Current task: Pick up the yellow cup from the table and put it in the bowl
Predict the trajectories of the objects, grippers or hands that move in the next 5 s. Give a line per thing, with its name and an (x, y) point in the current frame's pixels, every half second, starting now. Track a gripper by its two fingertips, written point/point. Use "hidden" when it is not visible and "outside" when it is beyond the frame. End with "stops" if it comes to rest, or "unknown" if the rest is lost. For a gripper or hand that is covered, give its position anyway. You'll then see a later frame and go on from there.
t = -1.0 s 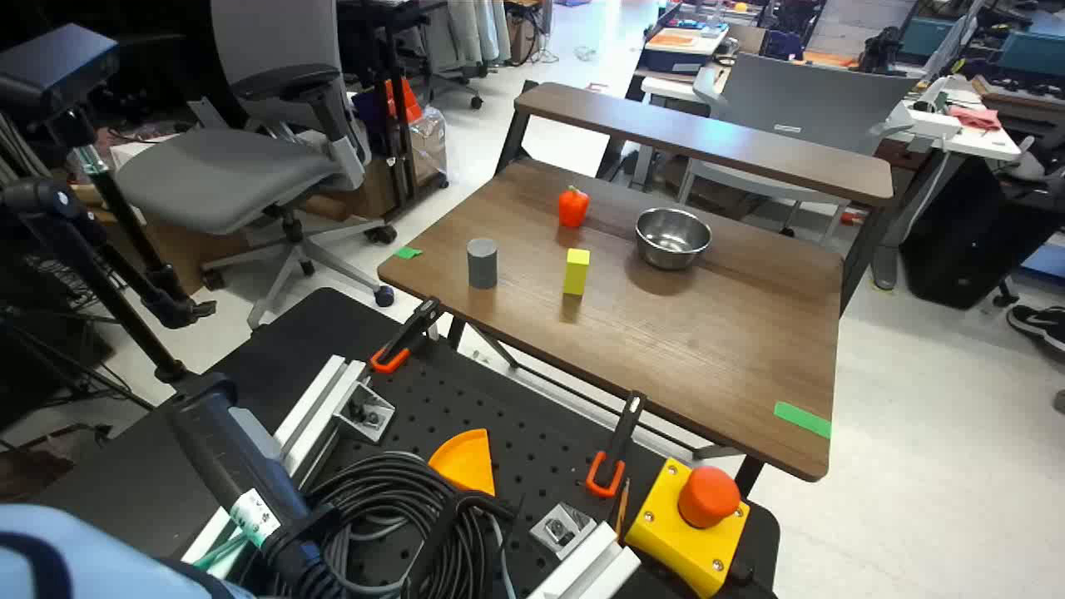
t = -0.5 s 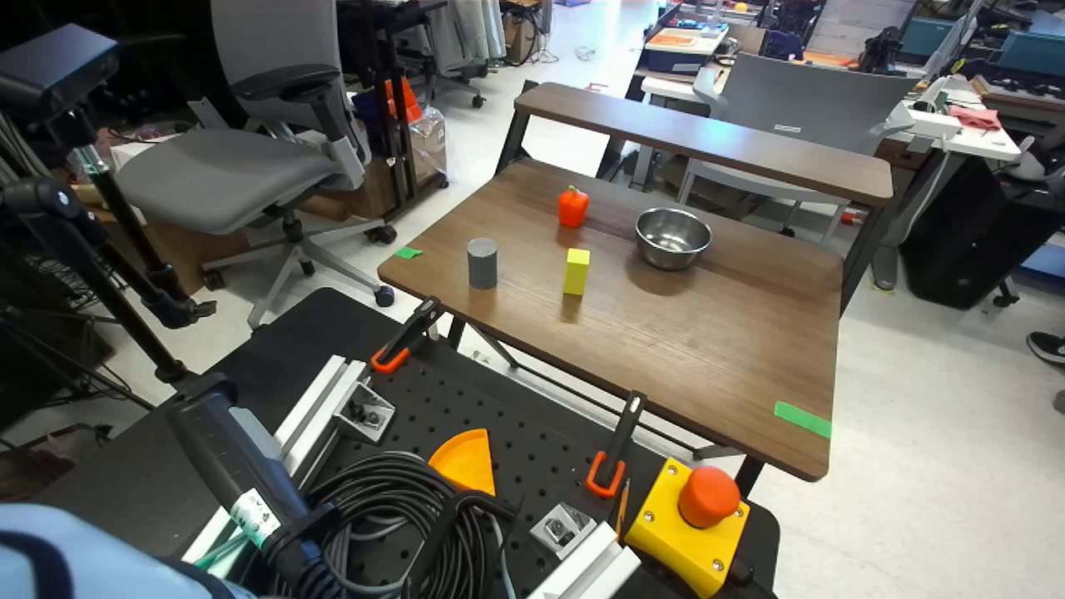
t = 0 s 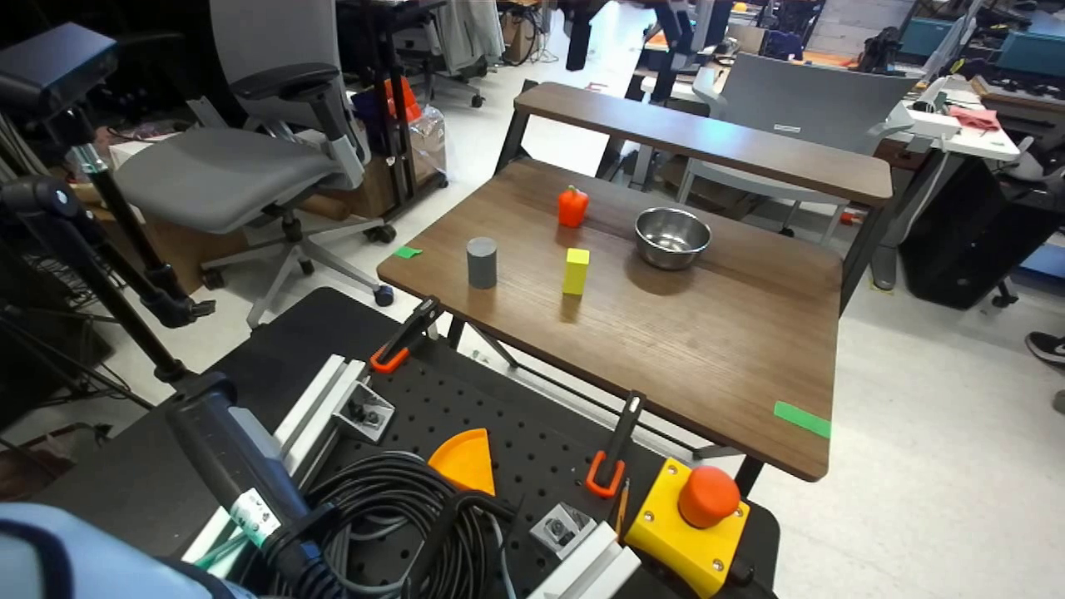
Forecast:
yellow block-shaped cup: (576, 271) (576, 271) (576, 271) (576, 271) (580, 263) (617, 224) (669, 180) (681, 192) (674, 219) (667, 230) (667, 230)
gripper: (660, 100)/(580, 74) (621, 209)/(562, 184) (604, 260)/(550, 239) (605, 271)/(555, 255) (590, 270)/(569, 263) (634, 223)/(617, 214) (686, 180)/(670, 168) (700, 198)/(686, 186) (688, 226)/(676, 215) (679, 238)/(668, 227) (693, 214)/(665, 190)

